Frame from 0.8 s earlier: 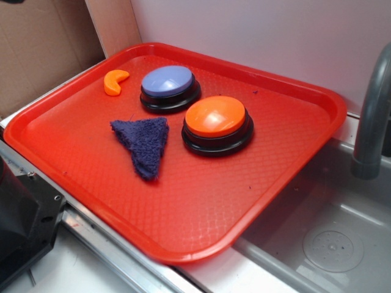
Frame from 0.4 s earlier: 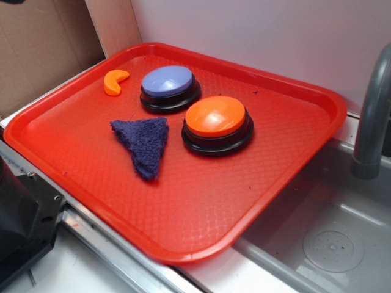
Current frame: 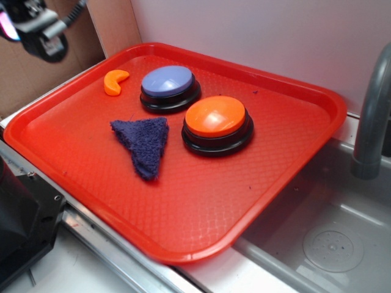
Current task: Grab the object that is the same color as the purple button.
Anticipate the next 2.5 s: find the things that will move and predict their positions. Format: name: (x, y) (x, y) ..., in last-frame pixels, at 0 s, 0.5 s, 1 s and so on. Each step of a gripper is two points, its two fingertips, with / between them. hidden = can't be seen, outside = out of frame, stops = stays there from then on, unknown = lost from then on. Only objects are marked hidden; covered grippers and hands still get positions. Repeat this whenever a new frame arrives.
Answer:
dark purple cloth: (144, 143) (144, 143) (143, 143) (140, 142) (138, 142) (136, 141)
robot's right gripper: (25, 42)/(56, 56) (86, 103)/(124, 116) (122, 143)/(162, 159) (125, 157)/(167, 171) (129, 162)/(159, 168) (122, 162)/(139, 166)

